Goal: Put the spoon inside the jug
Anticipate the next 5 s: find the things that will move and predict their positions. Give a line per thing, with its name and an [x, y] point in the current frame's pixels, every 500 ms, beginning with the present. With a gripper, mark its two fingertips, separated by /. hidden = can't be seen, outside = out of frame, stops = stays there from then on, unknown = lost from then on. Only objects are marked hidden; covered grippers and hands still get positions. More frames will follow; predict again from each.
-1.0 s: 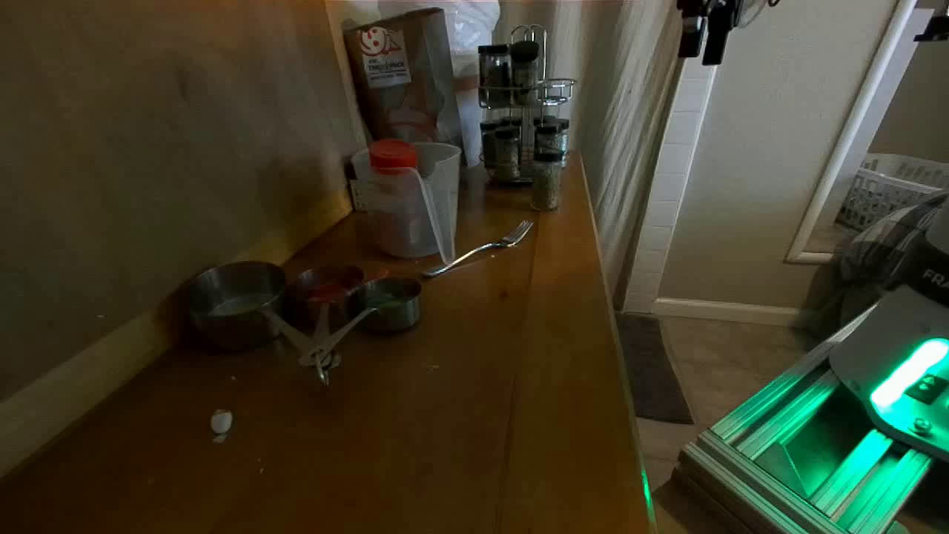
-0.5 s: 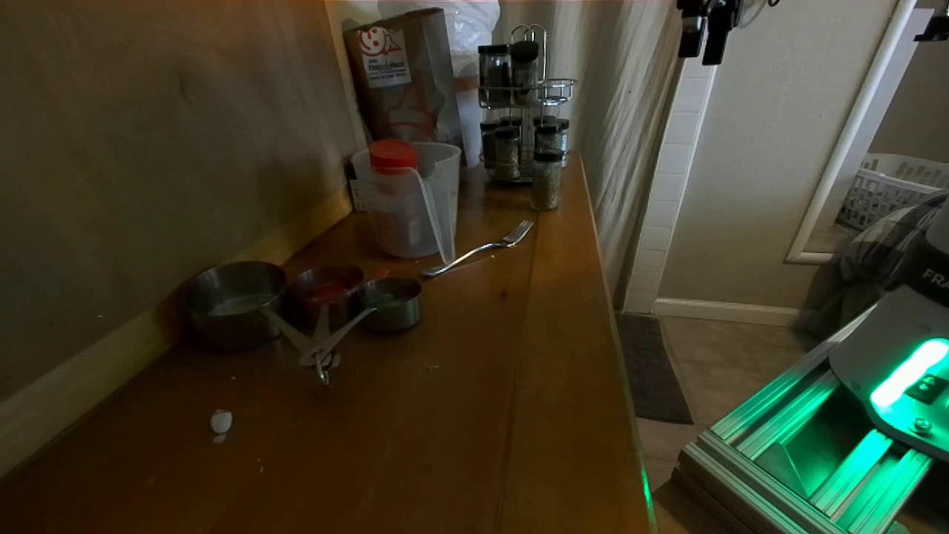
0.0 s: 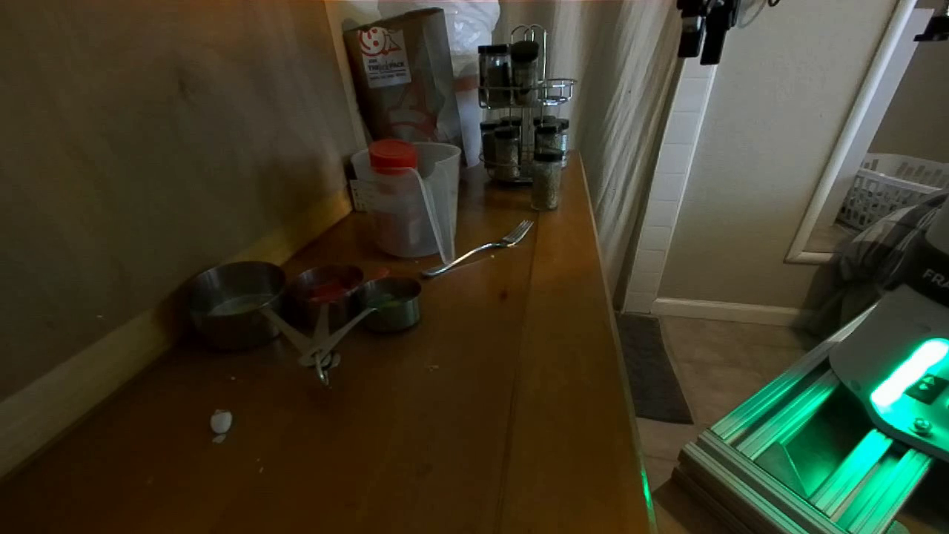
gripper: [708, 63]/[687, 58] [680, 54]/[678, 50] [681, 54]/[680, 51] [628, 52]/[646, 46] [543, 62]/[573, 72] [532, 75]/[569, 86] [495, 129]/[546, 150] [496, 160]/[547, 180] [498, 216]/[551, 234] [464, 223]/[513, 244] [464, 241]/[505, 261]

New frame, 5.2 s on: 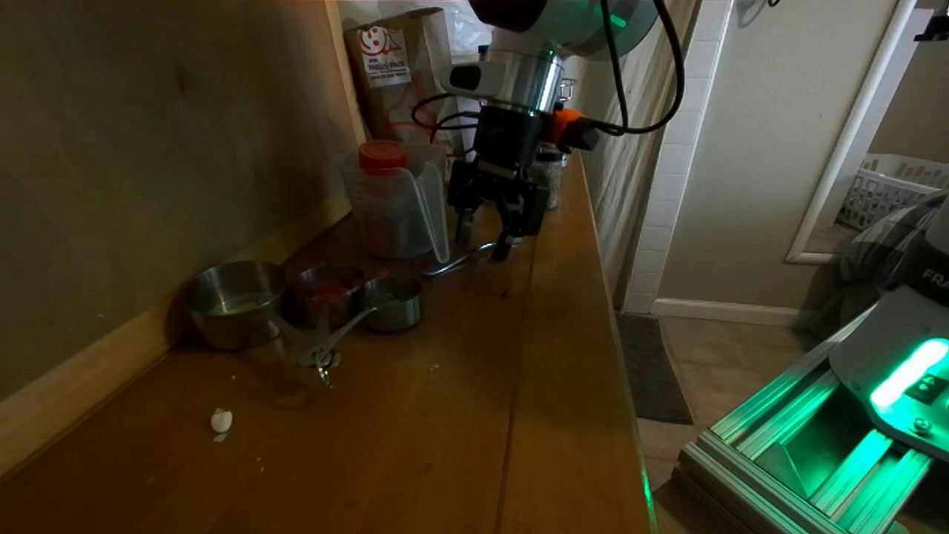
silver metal fork: [482, 249] [481, 248] [499, 250] [544, 245] [560, 221] [505, 170] [440, 121] [437, 113] [411, 59] [383, 17] [363, 62]
gripper: [464, 244]/[500, 261] [468, 244]/[478, 250] [496, 258]/[499, 259] [545, 250]/[550, 250] [577, 234]/[584, 234] [510, 191]/[517, 192] [456, 136]/[461, 138] [456, 138]/[461, 139] [421, 62]/[425, 64] [382, 16]/[384, 17] [370, 83]/[370, 84]

